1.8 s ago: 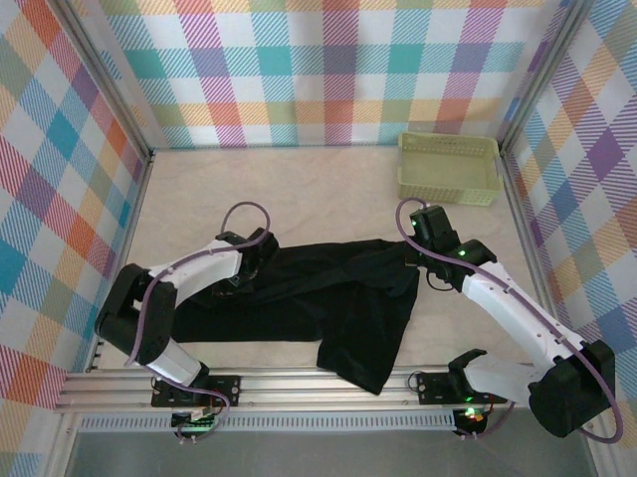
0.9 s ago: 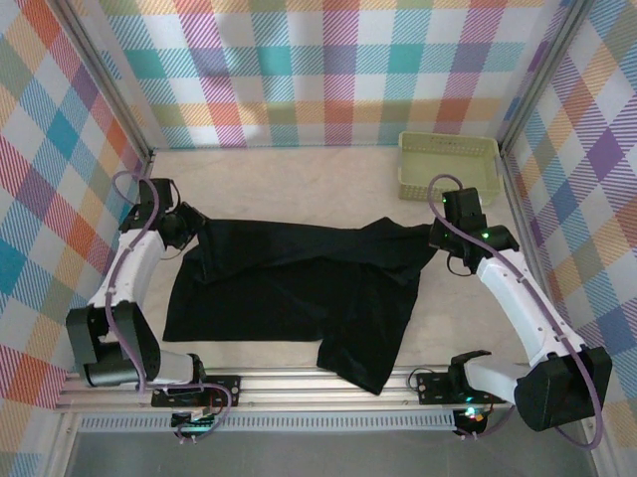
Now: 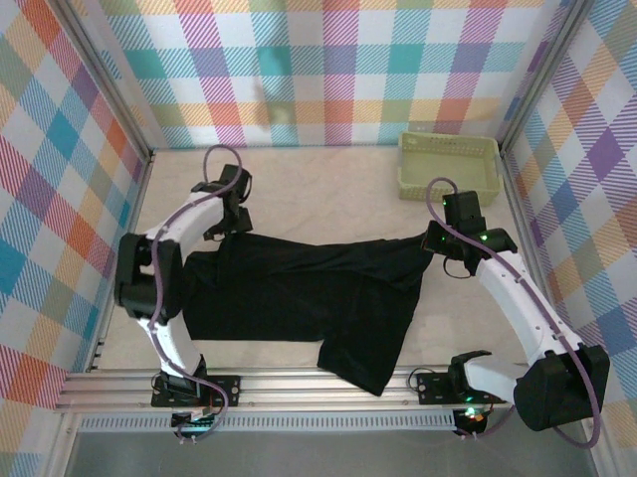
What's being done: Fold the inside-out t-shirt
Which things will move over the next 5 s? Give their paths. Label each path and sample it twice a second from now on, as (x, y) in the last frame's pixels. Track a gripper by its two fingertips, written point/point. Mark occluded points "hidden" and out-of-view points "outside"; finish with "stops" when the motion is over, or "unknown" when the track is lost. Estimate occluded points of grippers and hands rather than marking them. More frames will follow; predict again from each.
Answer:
black t-shirt: (307, 297) (307, 297) (307, 297) (309, 274) (311, 273) (314, 285) stops
robot's left gripper: (214, 233)/(239, 227) (221, 232)/(235, 232) (225, 238)/(231, 238) (204, 200)/(204, 199) (185, 198)/(185, 198) (218, 238)/(219, 237) (218, 242)/(224, 235) (228, 232)/(229, 230) (219, 234)/(227, 226) (231, 235)/(234, 232) (227, 233)/(233, 227)
robot's right gripper: (436, 237)/(437, 237) (435, 236)/(436, 237) (435, 237)/(436, 237) (447, 214)/(448, 214) (453, 196)/(454, 197) (451, 206)/(452, 206) stops

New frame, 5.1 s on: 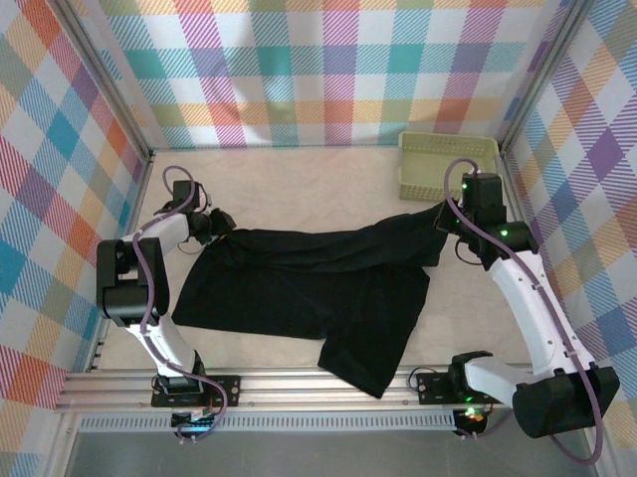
black t-shirt: (316, 288) (319, 281) (340, 247) (363, 222) (356, 225) (352, 221) (369, 182) (362, 183) (323, 236) (317, 253) (302, 235)
robot's left gripper: (228, 231)/(233, 227) (230, 225)/(231, 225) (188, 153)/(188, 152) (115, 165)/(116, 164) (85, 164)/(85, 163) (165, 159)/(166, 158) (159, 153)/(159, 152) (83, 143)/(84, 142) (144, 153)/(144, 152) (183, 190)/(184, 190) (176, 166)/(177, 165)
robot's right gripper: (451, 211)/(451, 211) (451, 210)/(452, 210) (489, 153)/(490, 153) (563, 128)/(564, 128) outside (502, 73)/(503, 73) (517, 95)/(518, 95) (626, 88)/(628, 88) (498, 77)/(499, 77) (413, 131)/(414, 131) (399, 112)/(400, 111)

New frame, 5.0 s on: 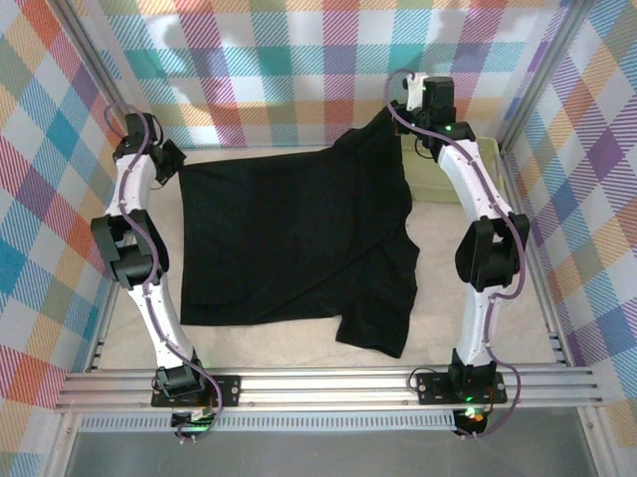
black t-shirt: (302, 235) (301, 238) (301, 248) (304, 260) (303, 262) (302, 264) (302, 264) stops
robot's left gripper: (176, 165)/(177, 165) (170, 177)/(170, 176) (170, 193)/(171, 193) (171, 214)/(172, 214) (174, 239)/(175, 238) (157, 237)/(167, 223) (207, 207)/(219, 196) (195, 226)/(204, 213) (186, 229)/(200, 212) (196, 278)/(217, 258) (193, 304)/(215, 283)
robot's right gripper: (399, 111)/(400, 111) (375, 119)/(376, 119) (387, 150)/(387, 150) (396, 189)/(396, 188) (391, 233)/(392, 233) (388, 235)/(403, 236) (369, 189)/(385, 192) (373, 208)/(389, 214) (377, 201)/(397, 207) (372, 279)/(395, 280) (381, 340)/(404, 341)

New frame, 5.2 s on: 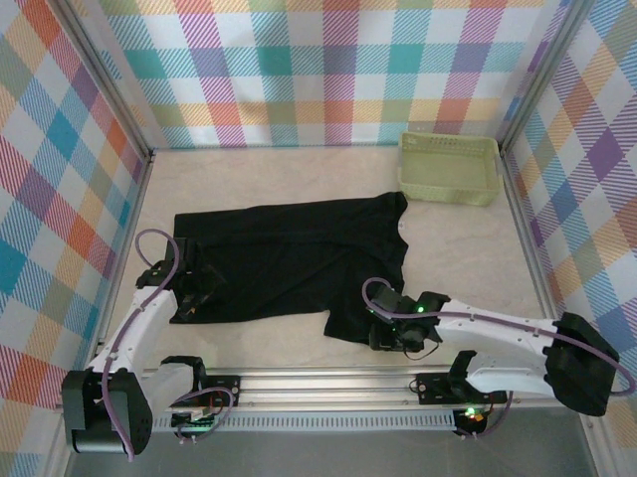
black t-shirt: (297, 264) (297, 264) (295, 261) (294, 260) (295, 256) (298, 259) (300, 256) (300, 249) stops
robot's left gripper: (193, 304)/(215, 283) (190, 303)/(212, 282) (177, 317)/(197, 295) (188, 318)/(199, 306) (196, 307)/(197, 307) (194, 313)/(194, 312) (195, 271)/(196, 271) (202, 251)/(202, 250) (196, 253)/(200, 249) (173, 234)/(191, 216) (217, 265)/(232, 254)
robot's right gripper: (377, 343)/(398, 343) (388, 338)/(390, 338) (397, 304)/(398, 304) (394, 294)/(394, 294) (409, 287)/(410, 287) (426, 293)/(426, 293) (411, 239)/(412, 239) (393, 211)/(394, 211) (394, 210)/(399, 210) (380, 213)/(397, 213) (345, 242)/(361, 241)

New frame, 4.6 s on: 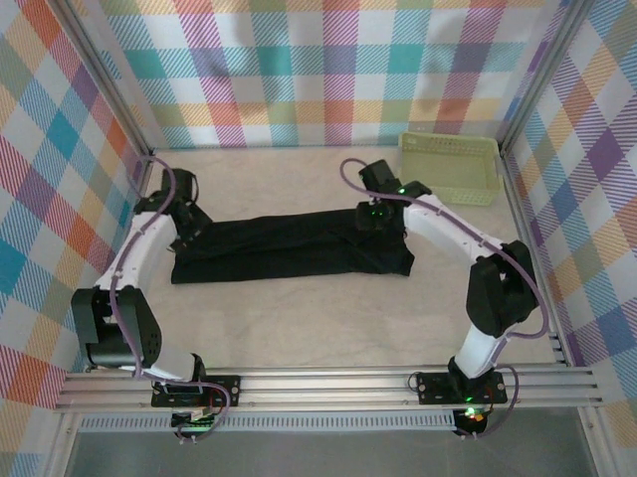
black t-shirt: (298, 246) (298, 246) (298, 246) (297, 246) (296, 244) (296, 244) (296, 244) (297, 251) (305, 266) (325, 268) (339, 271)
robot's left gripper: (183, 240)/(200, 225) (219, 260)/(233, 251) (198, 225)/(209, 216) (196, 232)/(209, 220) (197, 239)/(209, 225) (193, 238)/(209, 220) (194, 250)/(209, 231) (198, 259)/(213, 241) (197, 278)/(215, 260) (202, 272)/(223, 255) (228, 285)/(248, 276)
robot's right gripper: (365, 220)/(382, 219) (346, 241)/(361, 240) (355, 222)/(370, 222) (348, 219)/(365, 219) (364, 231)/(386, 235) (382, 227)/(415, 232) (380, 238)/(407, 243) (378, 240)/(382, 241) (403, 258)/(404, 259) (434, 258)/(435, 258) (423, 234)/(425, 234)

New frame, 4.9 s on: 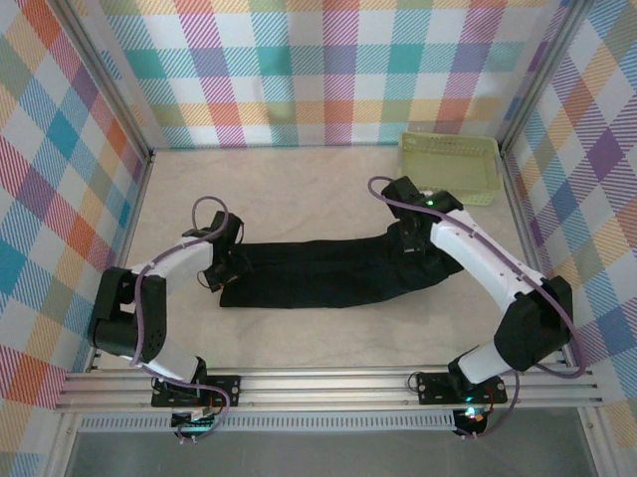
black t-shirt: (341, 270) (328, 275) (314, 279) (303, 283) (297, 284) (296, 284) (296, 283) (296, 283) (302, 289) (315, 296) (317, 297)
robot's left gripper: (223, 284)/(244, 274) (245, 301)/(266, 293) (241, 310)/(258, 299) (241, 310)/(255, 302) (241, 310)/(255, 302) (240, 310)/(254, 302) (219, 308)/(234, 297) (262, 285)/(279, 280) (248, 297)/(264, 290) (281, 259)/(295, 258) (261, 260)/(284, 258)
robot's right gripper: (427, 239)/(429, 238) (373, 222)/(374, 222) (321, 245)/(322, 245) (286, 256)/(288, 256) (270, 261)/(271, 260) (264, 268)/(266, 268) (249, 254)/(267, 251) (315, 245)/(327, 244) (335, 266)/(342, 266) (345, 315)/(353, 314) (326, 257)/(343, 254)

